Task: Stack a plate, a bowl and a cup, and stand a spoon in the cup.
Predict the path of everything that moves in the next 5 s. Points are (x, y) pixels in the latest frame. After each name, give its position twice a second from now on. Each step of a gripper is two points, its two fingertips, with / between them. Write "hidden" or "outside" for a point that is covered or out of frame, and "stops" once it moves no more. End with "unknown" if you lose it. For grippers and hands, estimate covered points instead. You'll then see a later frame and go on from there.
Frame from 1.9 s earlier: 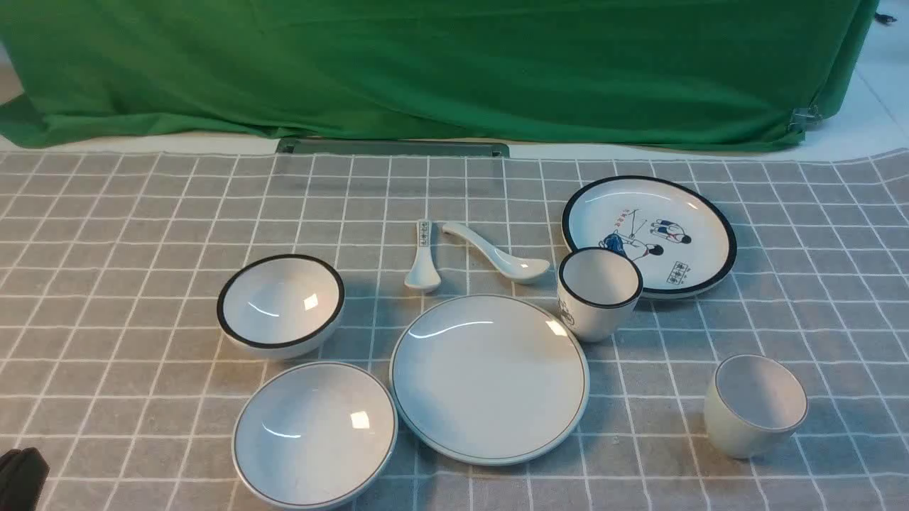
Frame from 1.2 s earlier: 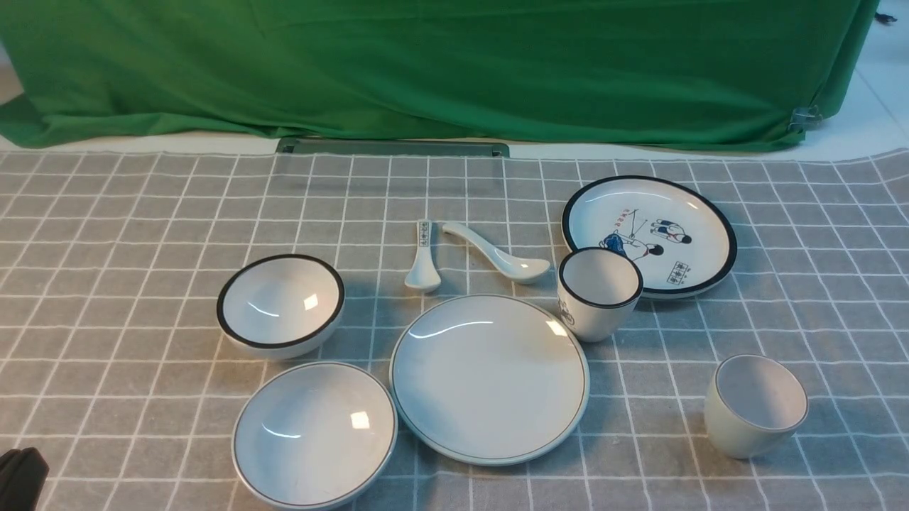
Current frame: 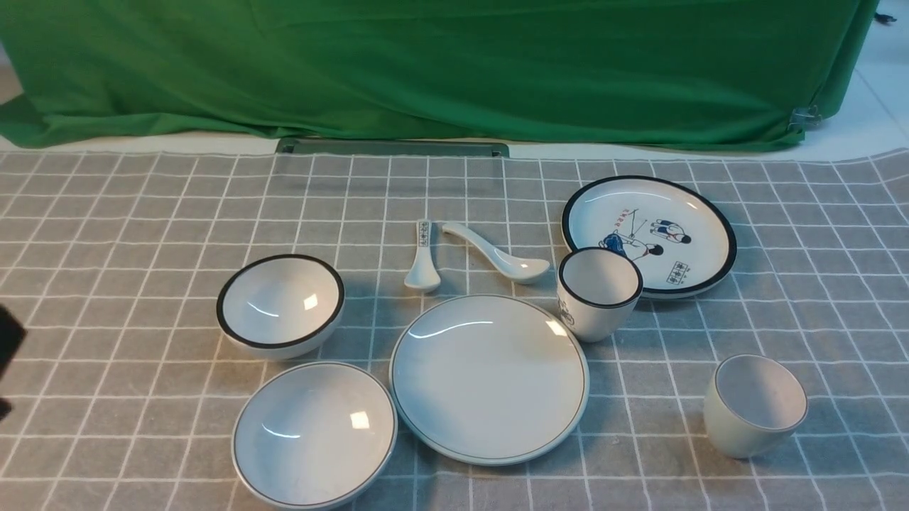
white bowl with thin rim: (314, 434) (314, 434) (314, 434) (314, 434) (303, 429) (449, 351) (466, 353) (482, 355) (496, 356) stops
white cup with thin rim: (754, 406) (754, 406) (754, 406) (754, 406) (754, 406) (754, 406) (754, 406) (754, 406) (749, 399) (722, 367) (695, 334)
robot's left gripper: outside (265, 385)/(269, 388) (359, 417)/(361, 421) (329, 437)/(356, 490) (350, 472)/(355, 483) (477, 385)/(478, 388) (526, 375)/(527, 378) (516, 382)/(525, 412) (518, 319)/(528, 337) (402, 353)/(402, 353) (323, 349)/(324, 350)
robot's right gripper: outside outside outside outside outside outside outside (908, 425)/outside (808, 434)/(855, 404) (698, 414)/(740, 391) (708, 432)/(716, 427)

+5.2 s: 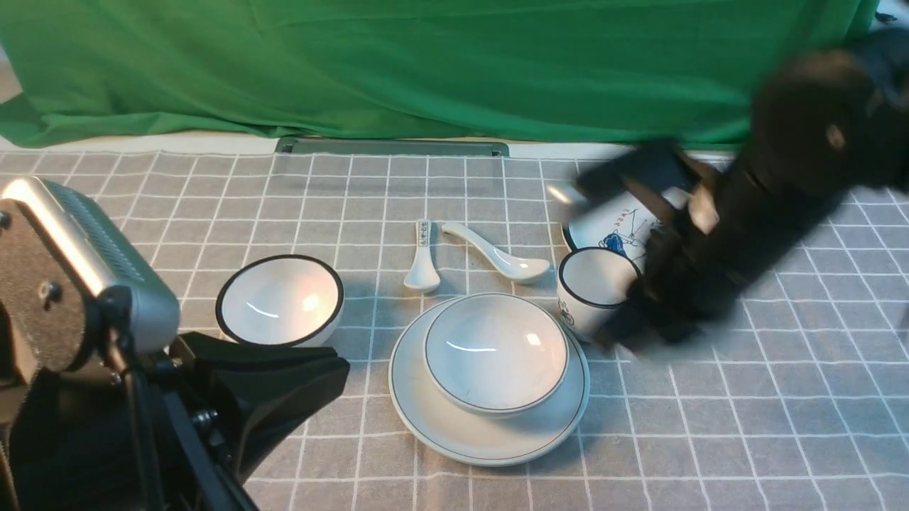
white cup with thin rim: (685, 321) (556, 318) (513, 330) (506, 334) stops
large plain white spoon: (497, 253) (497, 253) hidden hidden hidden (497, 253) (499, 252) (501, 250) (513, 233) (540, 192) (567, 150)
robot's left gripper: (320, 349)/(321, 350) (311, 396)/(312, 398) (311, 397)/(312, 398) (311, 397)/(312, 398) (282, 382)/(284, 384) (267, 407)/(268, 409) stops
robot's right gripper: (631, 347)/(639, 342) (492, 334)/(499, 328) (468, 357)/(476, 351) (437, 304)/(482, 275) (529, 202)/(552, 190) (481, 233)/(512, 213) (469, 251)/(498, 231) (479, 256)/(499, 239) (483, 253)/(495, 245) (494, 194)/(507, 186) (531, 146)/(546, 135)

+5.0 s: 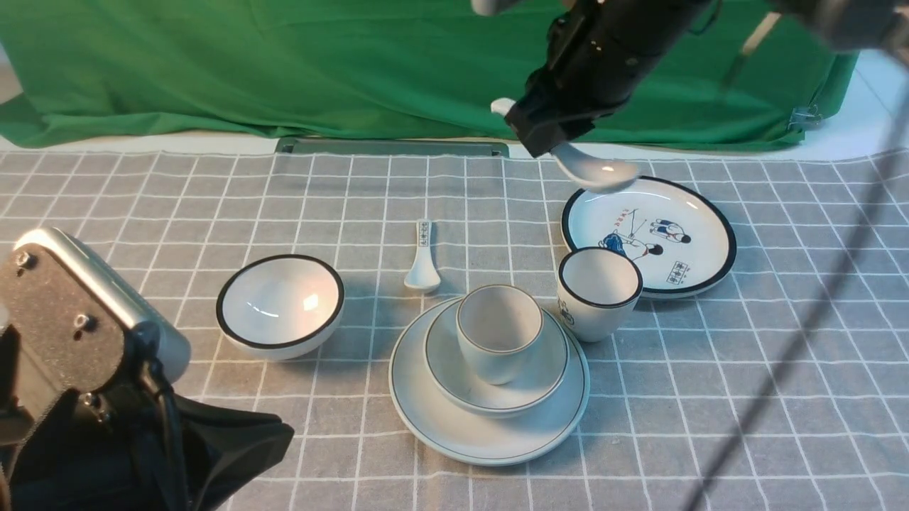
large plain white spoon: (567, 150) (509, 201) (478, 238) (479, 262) (484, 283) (486, 292) stops
robot's left gripper: (264, 410)/(265, 412) (264, 407)/(265, 408) (265, 406)/(266, 407) (265, 406)/(266, 407) (269, 397)/(270, 398) (251, 373)/(252, 375) (156, 443)/(157, 444) (212, 509)/(213, 510) outside stops
robot's right gripper: (531, 146)/(546, 135) (465, 220)/(484, 208) (456, 223)/(476, 214) (455, 242)/(474, 232) (464, 268)/(495, 252) (541, 266)/(558, 253) (689, 402)/(692, 400) (696, 409)/(700, 406) outside outside outside

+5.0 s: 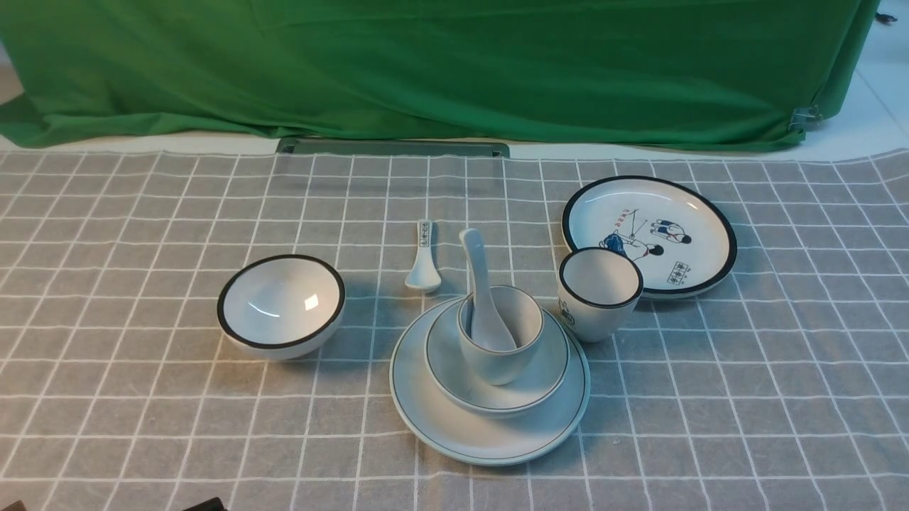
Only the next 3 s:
robot's left gripper: outside outside (72, 400)/(74, 401) (10, 464)/(12, 464) stops

